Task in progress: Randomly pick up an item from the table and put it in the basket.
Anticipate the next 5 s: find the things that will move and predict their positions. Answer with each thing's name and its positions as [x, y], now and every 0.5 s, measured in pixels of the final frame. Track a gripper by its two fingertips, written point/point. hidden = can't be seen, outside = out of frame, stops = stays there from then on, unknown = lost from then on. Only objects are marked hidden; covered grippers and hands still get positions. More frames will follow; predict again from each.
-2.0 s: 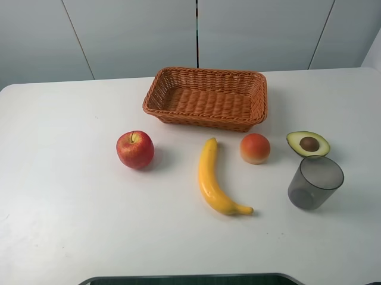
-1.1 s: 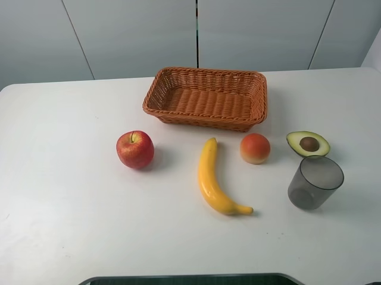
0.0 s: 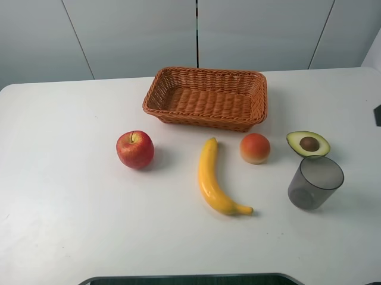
yellow banana: [214, 185] [214, 185] [214, 185] [214, 185] [214, 185] [214, 185] [214, 185] [214, 184] [218, 183] [222, 182] [232, 172]
black robot gripper: [377, 126]/[380, 110] [267, 161]/[319, 141] [204, 183]/[255, 163] [191, 173]/[240, 163] [185, 171]/[234, 165] [186, 173]/[229, 168] [191, 178]/[224, 173] [196, 182]/[220, 177] [199, 181]/[222, 176] [201, 180]/[224, 175] [205, 175]/[229, 166]

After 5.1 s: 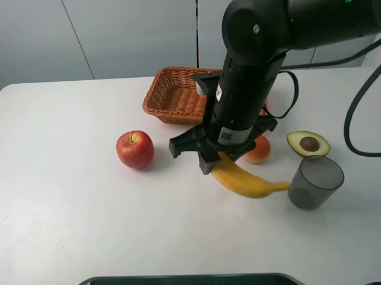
yellow banana: [235, 170] [234, 115] [214, 74] [212, 75] [220, 83] [216, 94] [210, 104] stops
black robot gripper: [205, 174]/[230, 164] [220, 133]/[236, 119] [210, 102]/[216, 87] [207, 105]/[212, 89] [212, 111]/[218, 96] [211, 111]/[219, 97] [208, 97]/[221, 83] [231, 82]/[259, 72] [274, 84]/[325, 78] outside outside

